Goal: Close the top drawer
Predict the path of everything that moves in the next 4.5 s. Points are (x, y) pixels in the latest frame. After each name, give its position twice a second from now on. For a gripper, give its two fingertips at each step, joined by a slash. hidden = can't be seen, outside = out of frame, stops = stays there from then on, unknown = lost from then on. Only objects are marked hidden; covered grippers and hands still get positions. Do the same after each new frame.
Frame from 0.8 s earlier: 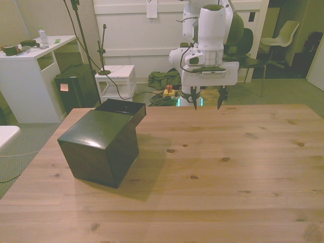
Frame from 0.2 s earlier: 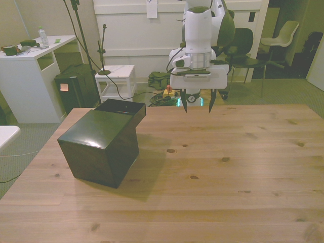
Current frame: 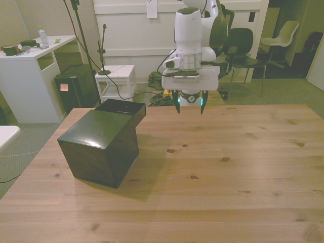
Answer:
gripper: (184, 110)/(204, 111) (160, 108)/(179, 110) (146, 107)/(164, 111) (148, 107)/(164, 110) (149, 106)/(157, 108) (143, 106)/(144, 107) (139, 108)/(139, 108) (129, 111)/(129, 111) (126, 113)/(126, 113) (123, 115)/(123, 115)

